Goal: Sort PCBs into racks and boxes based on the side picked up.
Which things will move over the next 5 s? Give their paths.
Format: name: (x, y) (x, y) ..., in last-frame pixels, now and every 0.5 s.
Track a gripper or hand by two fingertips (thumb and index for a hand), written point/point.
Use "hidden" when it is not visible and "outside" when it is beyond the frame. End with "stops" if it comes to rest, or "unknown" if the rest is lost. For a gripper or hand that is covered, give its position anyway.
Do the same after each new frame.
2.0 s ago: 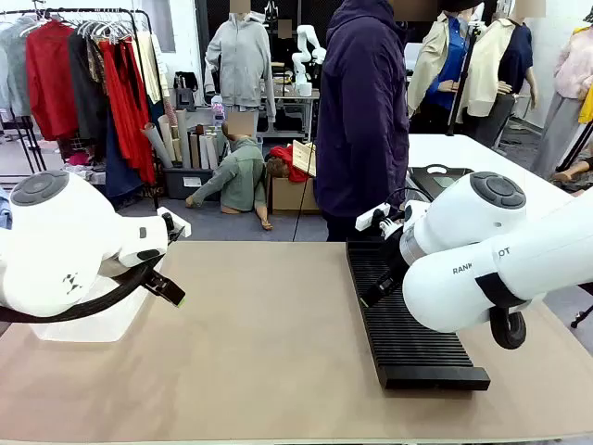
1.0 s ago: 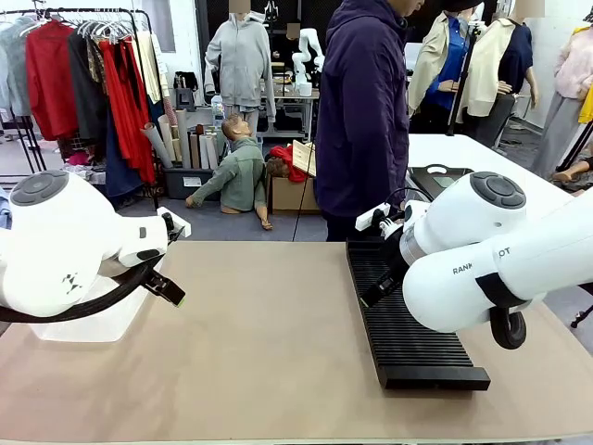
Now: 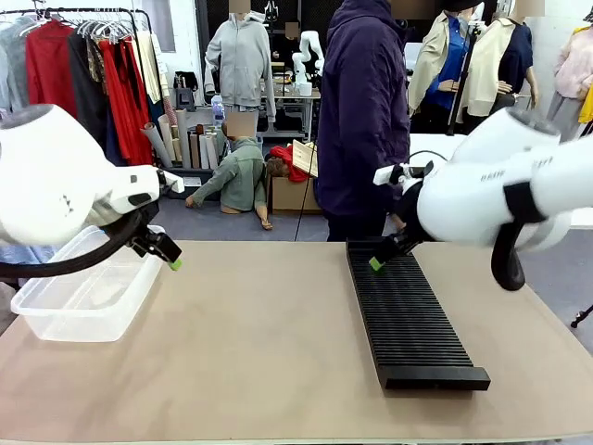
black tray: hidden hidden hidden (382, 183) (312, 200) (287, 208) (288, 208) (284, 212) (279, 216) (274, 219) (271, 220)
green circuit board: hidden hidden hidden (359, 188) (283, 206) (258, 210) (261, 201) (263, 195) (270, 202) (278, 212) (279, 218)
green circuit board: hidden hidden hidden (389, 181) (331, 202) (309, 210) (310, 210) (307, 213) (302, 215) (297, 216) (293, 217)
hand on the left: outside outside outside (327, 182)/(322, 188) (252, 188)/(230, 197) (274, 200)/(228, 206) (265, 196)/(240, 193) (258, 185)/(247, 187) (265, 190)/(258, 193) (276, 199)/(270, 202) (278, 205)/(271, 208)
hand on the right: outside outside outside (426, 166)/(423, 175) (378, 190)/(372, 202) (355, 201)/(350, 215) (356, 200)/(352, 214) (353, 203)/(349, 217) (347, 203)/(343, 217) (341, 202)/(337, 216) (337, 204)/(334, 218)
robot's left gripper: (190, 271)/(161, 257) (183, 232)/(162, 236) (152, 208)/(140, 229) (117, 204)/(113, 229) stops
robot's right gripper: (405, 250)/(375, 262) (414, 244)/(391, 235) (431, 233)/(429, 203) (452, 232)/(460, 197) (455, 229)/(467, 194) stops

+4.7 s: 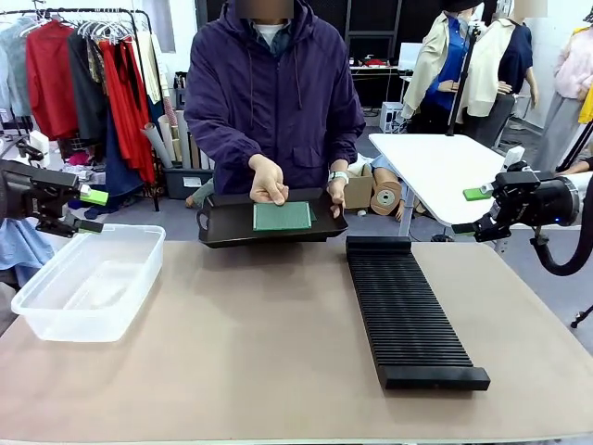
green circuit board: (282, 216) (277, 220) (273, 223) (276, 226) (282, 228) (288, 227) (294, 224) stops
hand on the left: (281, 203)/(274, 206) (276, 207)/(269, 209) (273, 210)/(265, 212) (276, 213)/(268, 215) (280, 215)/(273, 217) (286, 214)/(278, 216) (291, 212)/(283, 214) stops
robot's right gripper: (455, 229)/(466, 195) (443, 224)/(454, 189) (406, 213)/(412, 177) (375, 221)/(377, 186) (352, 226)/(354, 193) (331, 233)/(333, 200) (318, 226)/(321, 193) (308, 222)/(311, 192) (305, 218)/(306, 202) (305, 214)/(305, 213) (305, 216)/(305, 215)

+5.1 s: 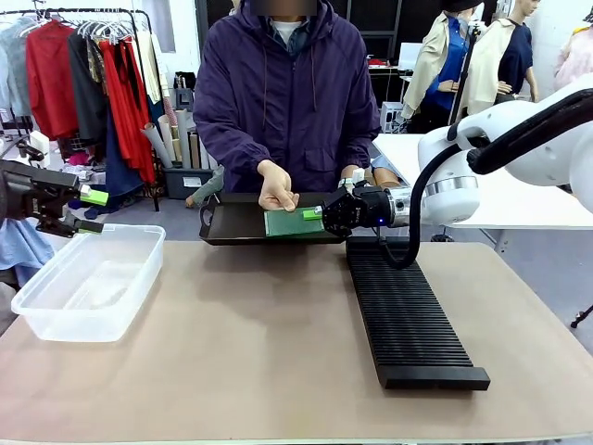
black tray: (274, 220) (274, 220) (270, 220) (266, 219) (264, 216) (263, 216) (265, 214) (266, 212) stops
green circuit board: (294, 221) (294, 221) (294, 221) (294, 222) (294, 222) (294, 222) (303, 219) (318, 216) (347, 215) (368, 224) (378, 227)
hand on the left: (290, 210)/(282, 212) (290, 210)/(282, 212) (241, 213)/(233, 215) (201, 215)/(193, 216) (199, 210)/(191, 212) (198, 210)/(190, 212) (200, 208)/(192, 210) (201, 206)/(194, 209) (200, 203)/(193, 207) stops
hand on the right: (346, 207)/(342, 220) (346, 207)/(342, 220) (341, 206)/(338, 220) (337, 205)/(334, 219) (334, 202)/(331, 216) (334, 201)/(331, 215) (335, 201)/(333, 215) (336, 201)/(335, 214) (334, 199)/(333, 213) stops
robot's right gripper: (305, 216)/(305, 215) (305, 216)/(305, 215) (305, 216)/(305, 215) (305, 216)/(305, 216) (305, 216)/(305, 216) (305, 216)/(305, 216) (307, 216)/(307, 215) (331, 212)/(331, 211) (354, 215)/(354, 214) (381, 219)/(381, 219) (389, 224)/(389, 223)

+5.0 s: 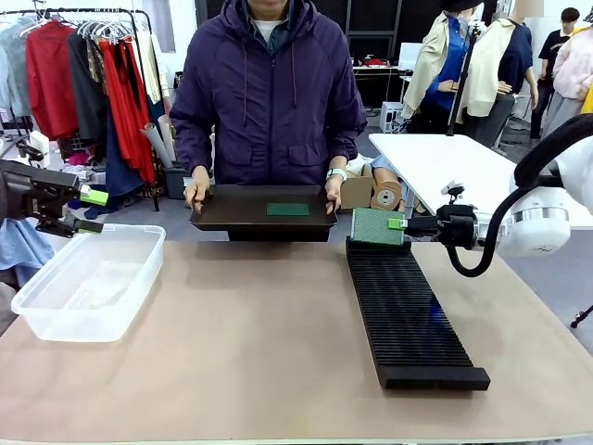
green circuit board: (378, 227) (383, 228) (385, 234) (385, 238) (386, 241) (386, 245) (387, 248) (387, 251) (386, 253) stops
robot's right gripper: (389, 224)/(389, 223) (394, 225)/(395, 225) (397, 233)/(397, 233) (397, 238)/(397, 238) (397, 238)/(397, 238) (397, 239)/(397, 239) (397, 244)/(397, 244) (399, 248)/(399, 249) (397, 250)/(397, 250) stops

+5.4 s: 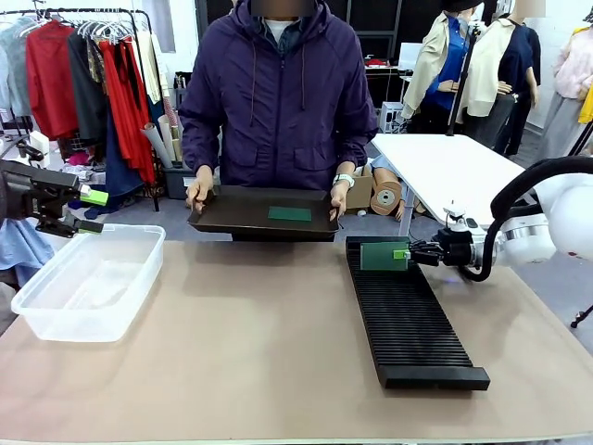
black tray: (264, 211) (263, 213) (262, 215) (262, 216) (262, 215) (262, 214) (264, 214) (266, 214) (269, 214) (271, 215) (275, 216)
green circuit board: (290, 214) (289, 215) (289, 216) (289, 220) (290, 219) (291, 215) (293, 213) (295, 210) (299, 212) (303, 215) (305, 212)
hand on the left: (199, 202)/(191, 206) (199, 205)/(191, 208) (199, 206)/(191, 210) (199, 205)/(191, 209) (199, 204)/(191, 208) (201, 204)/(192, 208) (203, 203)/(194, 207) (205, 203)/(196, 206) (208, 203)/(198, 206) (210, 204)/(201, 207) (213, 208)/(204, 209)
hand on the right: (335, 205)/(332, 220) (333, 201)/(342, 212) (294, 197)/(306, 213) (271, 204)/(293, 219) (271, 207)/(297, 217) (280, 209)/(309, 216) (290, 207)/(313, 215) (296, 203)/(312, 212) (301, 206)/(303, 207) (303, 207)/(297, 206) (302, 202)/(297, 202)
robot's right gripper: (395, 254)/(395, 254) (396, 254)/(397, 255) (400, 249)/(406, 255) (405, 245)/(413, 253) (405, 245)/(413, 253) (405, 245)/(413, 253) (405, 245)/(413, 253) (409, 235)/(417, 243) (421, 223)/(434, 224) (431, 224)/(448, 213) (440, 228)/(456, 205)

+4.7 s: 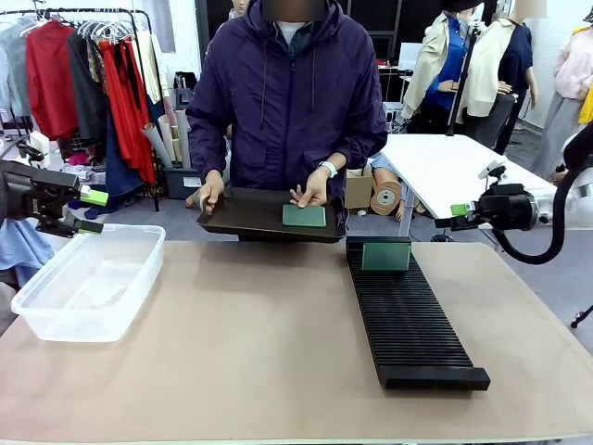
black tray: (272, 215) (276, 216) (273, 218) (269, 219) (265, 217) (260, 216) (262, 217) (266, 218) (269, 218) stops
green circuit board: (304, 215) (306, 210) (304, 204) (287, 195) (283, 197) (279, 199) (282, 202) (288, 206) (293, 207) (297, 206) (299, 206)
hand on the left: (211, 204)/(202, 208) (214, 210)/(205, 210) (212, 214)/(203, 210) (207, 215)/(197, 210) (202, 215)/(192, 210) (197, 214)/(186, 210) (199, 215)/(188, 211) (203, 216)/(192, 212) (206, 215)/(195, 212) (209, 214)/(198, 210) (210, 213)/(200, 210)
hand on the right: (301, 206)/(296, 206) (303, 200)/(298, 200) (301, 193)/(298, 196) (283, 185)/(283, 189) (278, 186)/(280, 190) (273, 187)/(278, 191) (277, 190)/(282, 194) (282, 194)/(288, 197) (287, 195)/(293, 198) (291, 194)/(297, 197) (294, 194)/(299, 197)
robot's right gripper: (437, 225)/(453, 209) (440, 227)/(457, 201) (438, 228)/(455, 199) (439, 229)/(456, 199) (439, 229)/(456, 199) (439, 229)/(456, 199) (439, 229)/(456, 199) (439, 229)/(456, 199) (428, 227)/(443, 197) (406, 220)/(414, 190) (382, 218)/(385, 188)

